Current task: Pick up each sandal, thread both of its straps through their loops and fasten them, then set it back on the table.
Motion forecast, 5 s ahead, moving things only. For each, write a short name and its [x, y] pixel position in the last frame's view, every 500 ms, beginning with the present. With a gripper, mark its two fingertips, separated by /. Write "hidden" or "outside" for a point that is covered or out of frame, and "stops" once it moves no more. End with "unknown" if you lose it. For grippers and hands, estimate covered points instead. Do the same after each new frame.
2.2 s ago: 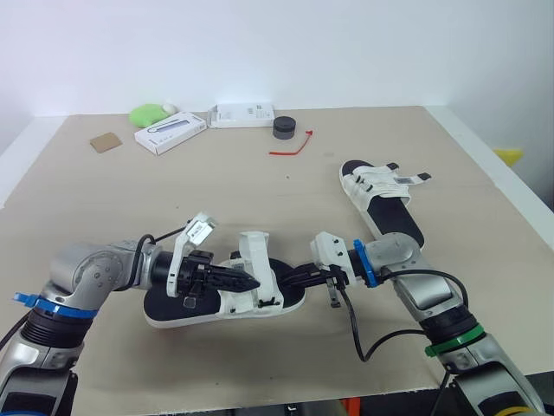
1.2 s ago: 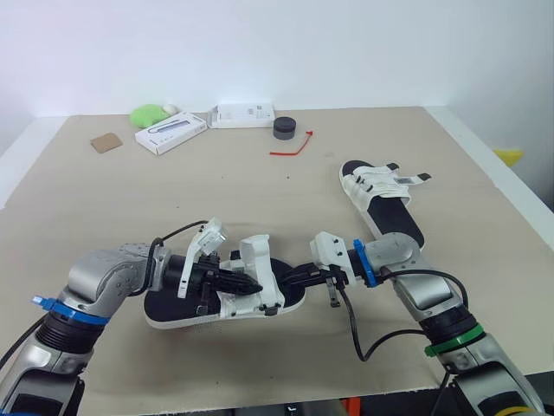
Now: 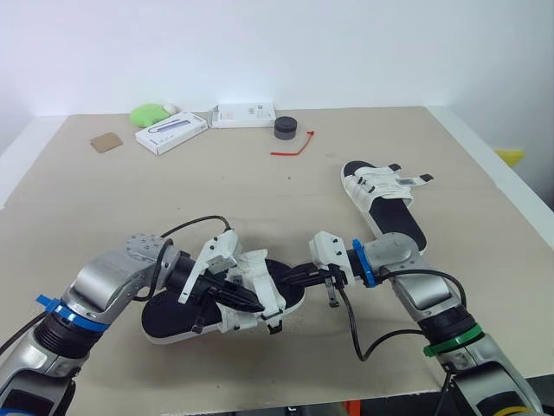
left gripper: [262, 305]/[264, 309] [263, 289]/[263, 307] [265, 274]/[262, 305] [270, 276]/[274, 296] [278, 289]/[278, 292] [272, 294]/[272, 304] [257, 281]/[253, 307] [241, 267]/[234, 310] [219, 260]/[221, 305] [206, 266]/[209, 304] [228, 264]/[228, 279]

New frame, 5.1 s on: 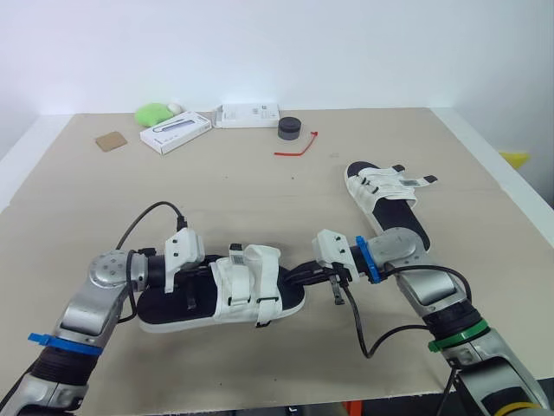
white and black strap sandal: [222, 292] [251, 266] [262, 258] [260, 260] [257, 263] [256, 264] [257, 263] [258, 259] [260, 253] stops
left gripper: [232, 263]/[232, 274] [263, 240]/[263, 248] [274, 235]/[274, 243] [271, 236]/[271, 245] [257, 230]/[259, 250] [247, 233]/[250, 272] [265, 266]/[266, 311] [275, 283]/[276, 329] [276, 275]/[278, 318] [272, 272]/[276, 310] [282, 283]/[285, 311]
right gripper: [283, 276]/[284, 282] [302, 257]/[303, 262] [300, 250]/[300, 257] [298, 255]/[298, 261] [296, 256]/[296, 262] stops

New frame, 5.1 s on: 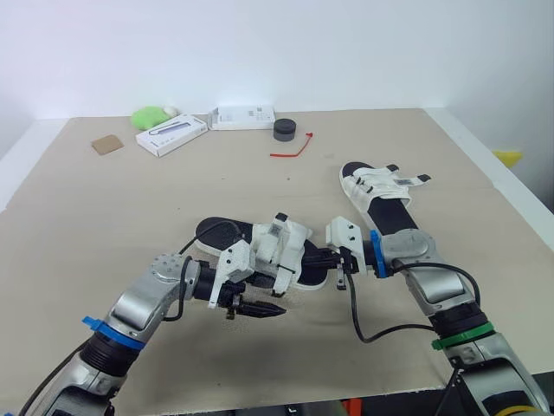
left gripper: [284, 285]/[287, 311] [280, 297]/[280, 302] [257, 324]/[257, 329] [259, 318]/[260, 316] [243, 302]/[252, 270] [261, 303]/[266, 282] [278, 304]/[281, 295] [294, 275]/[295, 273] [310, 226]/[309, 229] [303, 228]/[302, 231] [308, 225]/[307, 229]

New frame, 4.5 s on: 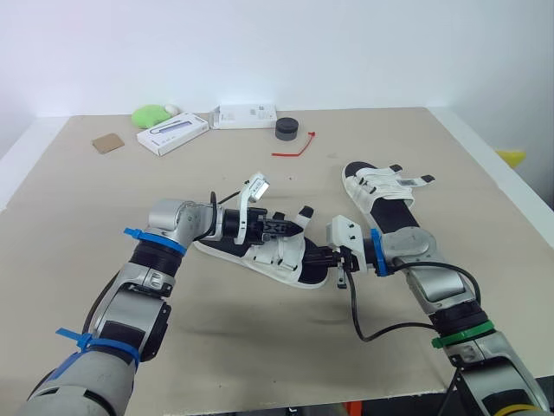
white and black strap sandal: [261, 251] [261, 251] [261, 251] [261, 251] [261, 251] [261, 251] [261, 251] [261, 249] [261, 248] [246, 228] [185, 199]
left gripper: [303, 228]/[302, 231] [308, 225]/[307, 229] [312, 222]/[312, 227] [315, 222]/[315, 227] [307, 231]/[307, 234] [289, 220]/[289, 226] [254, 191]/[257, 205] [265, 208]/[262, 222] [275, 224]/[267, 238] [255, 211]/[253, 218] [190, 180]/[192, 187]
right gripper: [293, 255]/[293, 261] [293, 255]/[293, 261] [293, 255]/[293, 261] [292, 256]/[293, 262] [292, 256]/[292, 262] [291, 256]/[292, 262] [291, 256]/[292, 263] [291, 254]/[292, 265] [291, 251]/[292, 268] [300, 228]/[298, 266] [277, 197]/[267, 235]

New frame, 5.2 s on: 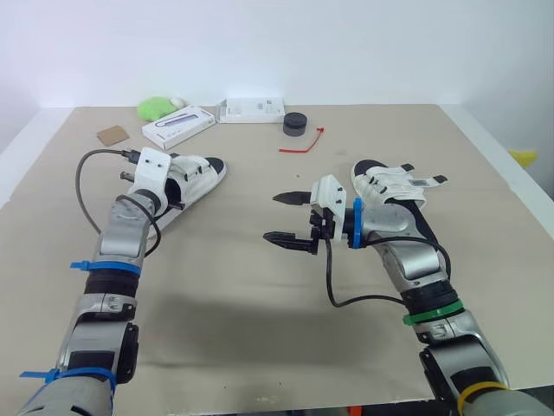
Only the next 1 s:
white and black strap sandal: [176, 196] [159, 202] [158, 209]
left gripper: [177, 174]/[182, 180] [158, 174]/[164, 178] [159, 179]/[166, 183]
right gripper: [273, 198]/[263, 236] [271, 192]/[261, 230] [285, 184]/[274, 215]

